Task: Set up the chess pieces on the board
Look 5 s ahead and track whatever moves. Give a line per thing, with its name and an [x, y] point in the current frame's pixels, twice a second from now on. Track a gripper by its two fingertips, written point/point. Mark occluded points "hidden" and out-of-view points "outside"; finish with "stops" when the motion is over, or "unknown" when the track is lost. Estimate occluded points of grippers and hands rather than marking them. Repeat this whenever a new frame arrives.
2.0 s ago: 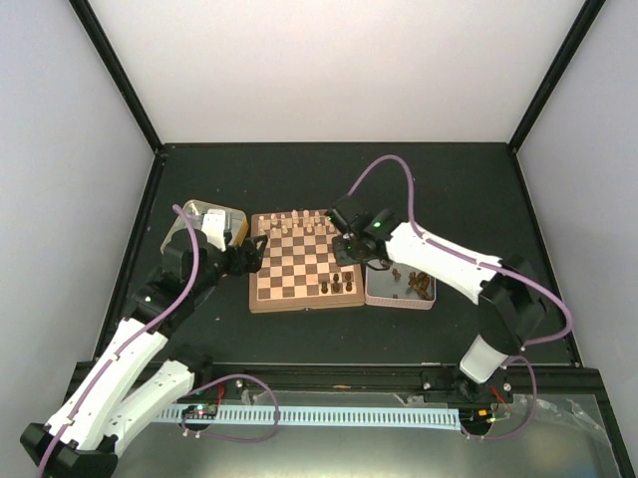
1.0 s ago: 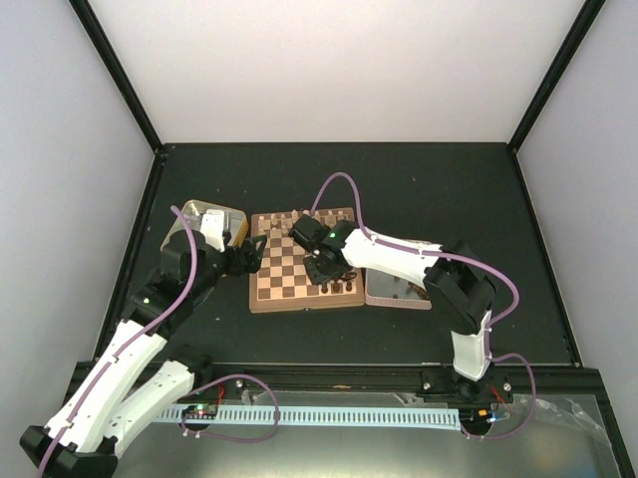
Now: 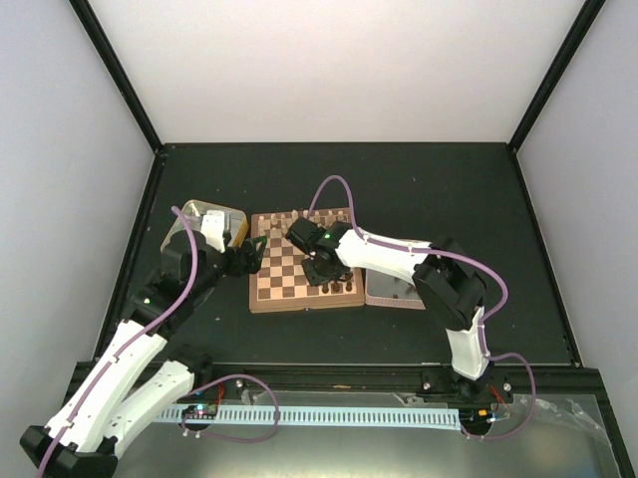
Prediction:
dark chess pawn: [396, 275] [396, 275] [396, 275] hidden hidden hidden hidden [308, 262] stops
left gripper: [266, 236]/[261, 240] [266, 236]/[261, 240] [266, 236]/[261, 240] [268, 237]/[263, 240] [268, 237]/[264, 240] [269, 238]/[267, 242] [283, 243]/[282, 248] [305, 250]/[305, 256] [308, 251]/[308, 257] stops
right gripper: [319, 280]/[325, 278] [315, 279]/[328, 276] [346, 255]/[357, 255] [375, 270]/[388, 269] [390, 276]/[400, 275] [391, 275]/[397, 274] [360, 269]/[364, 270] [309, 261]/[309, 266] [306, 261]/[306, 266] [306, 261]/[306, 266] [311, 255]/[307, 266]

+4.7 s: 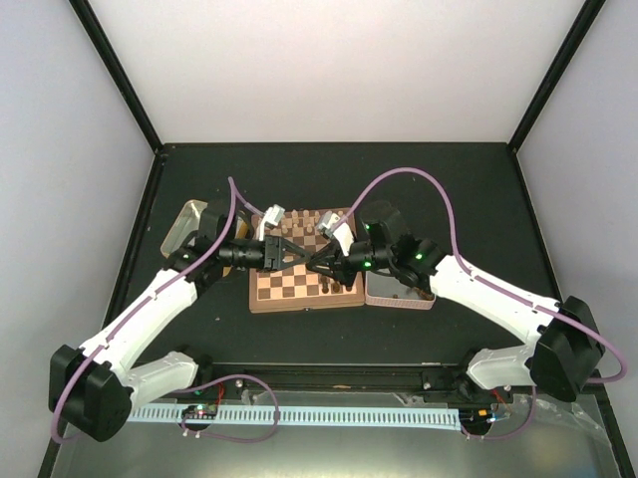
dark chess pawn: [307, 261] [306, 262] [301, 261] hidden hidden hidden [312, 278] stops
left gripper: [311, 254]/[311, 259] [309, 255]/[309, 259] [302, 254]/[302, 258] [305, 266]/[303, 275] [313, 272]/[309, 281] [315, 270]/[310, 282] [311, 258]/[307, 267] [299, 238]/[299, 242] [295, 234]/[296, 238] [294, 232]/[296, 237] [290, 231]/[292, 235]
right gripper: [306, 261]/[306, 267] [316, 250]/[307, 264] [330, 253]/[331, 272] [360, 262]/[369, 284] [368, 264]/[376, 287] [371, 263]/[378, 286] [385, 262]/[390, 282] [405, 265]/[412, 275] [408, 270]/[419, 273] stops

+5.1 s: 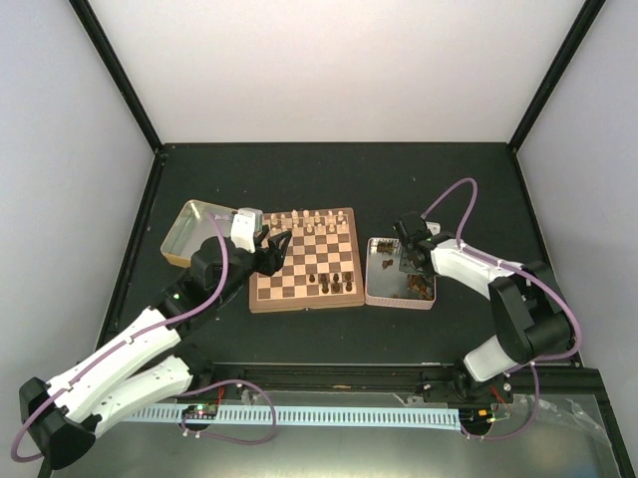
dark chess bishop: [414, 280] hidden hidden [312, 262] hidden hidden hidden hidden hidden hidden [289, 291]
tall dark chess piece: [422, 282] [409, 277] [393, 276] [393, 276] hidden hidden hidden hidden hidden hidden [393, 276]
left gripper: [290, 231]/[292, 235] [284, 230]/[287, 234] [271, 227]/[275, 231] [215, 228]/[243, 229] [185, 239]/[214, 236] [183, 239]/[211, 236] [182, 239]/[211, 236] [183, 239]/[212, 236] [183, 239]/[213, 236] [183, 239]/[213, 236] [188, 238]/[218, 236]
right gripper: [409, 271]/[418, 274] [402, 253]/[409, 256] [378, 244]/[382, 249] [312, 253]/[316, 259] [291, 287]/[297, 285] [286, 295]/[292, 293] [280, 296]/[286, 294] [279, 295]/[284, 293] [278, 296]/[286, 294] [278, 298]/[288, 295] [296, 280]/[308, 277]

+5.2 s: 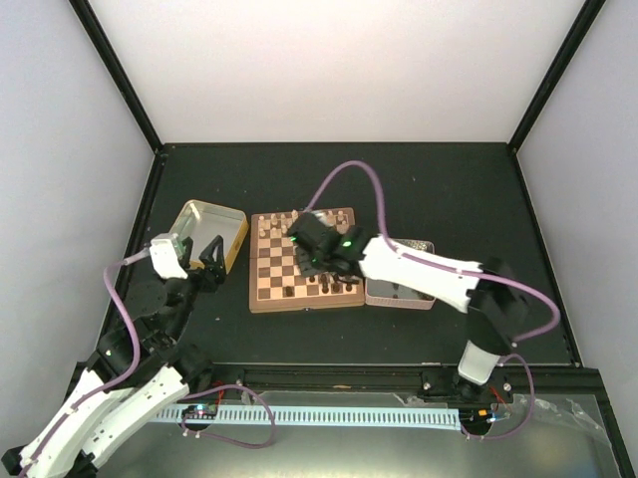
dark chess pawn: hidden hidden hidden hidden [367, 229] [342, 244] [327, 259] [325, 259] [309, 249] hidden hidden
tall dark chess piece: [393, 276] [393, 276] [393, 276] hidden [371, 245] [346, 255] [331, 264] [330, 264] [333, 261] [338, 254] [338, 255]
left gripper: [189, 238]/[220, 236] [217, 232]/[247, 235] [222, 232]/[252, 235] [228, 233]/[259, 236] [260, 232]/[287, 237] [308, 239]/[316, 245] [329, 251]/[329, 256] [327, 251]/[327, 256] [309, 244]/[309, 249] [269, 276]/[267, 286] [271, 282]/[266, 289]
right gripper: [304, 272]/[316, 270] [386, 273]/[399, 273] [386, 275]/[396, 275] [385, 270]/[393, 270] [372, 245]/[376, 251] [344, 250]/[344, 258] [330, 263]/[329, 270] [329, 263]/[329, 270] [332, 259]/[332, 265] [336, 255]/[336, 261] [336, 256]/[336, 261]

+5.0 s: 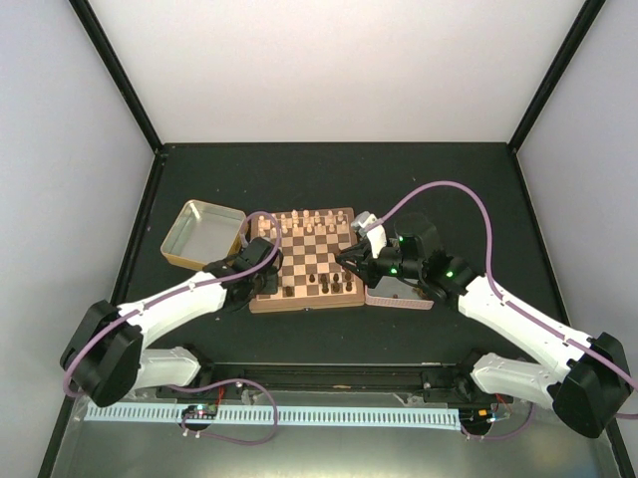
tall dark chess piece: [338, 255] [338, 255] [337, 252] [325, 247] [299, 252] [290, 252] [288, 251] [287, 248] [290, 246] [292, 247] [296, 247]
left gripper: [271, 282]/[266, 289] [270, 282]/[264, 289] [271, 276]/[264, 283] [282, 244]/[287, 250] [280, 251]/[296, 259] [282, 250]/[296, 259] [285, 250]/[293, 256] [285, 249]/[291, 254] [286, 249]/[292, 254] [287, 248]/[296, 254] [289, 245]/[301, 253]
right gripper: [336, 256]/[336, 261] [336, 256]/[336, 261] [335, 252]/[335, 257] [324, 235]/[325, 242] [298, 242]/[300, 249] [290, 244]/[292, 251] [289, 243]/[292, 252] [294, 236]/[299, 253] [295, 235]/[301, 251] [293, 239]/[296, 249] [294, 240]/[295, 247]

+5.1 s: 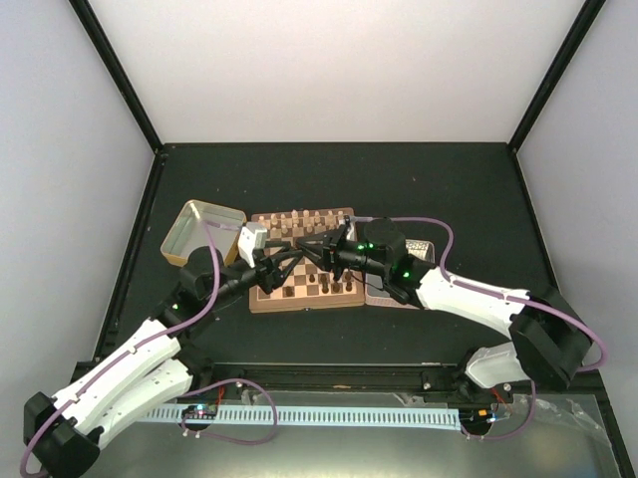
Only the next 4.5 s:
tall dark chess piece: [297, 246] [300, 247] hidden hidden hidden [300, 289] stops
left gripper: [290, 244]/[303, 252] [293, 247]/[300, 254] [296, 251]/[299, 257] [301, 273]/[297, 277] [303, 286]/[297, 290] stops
right gripper: [296, 240]/[297, 247] [298, 241]/[298, 247] [323, 238]/[330, 254] [359, 241]/[367, 258] [370, 246]/[375, 263] stops

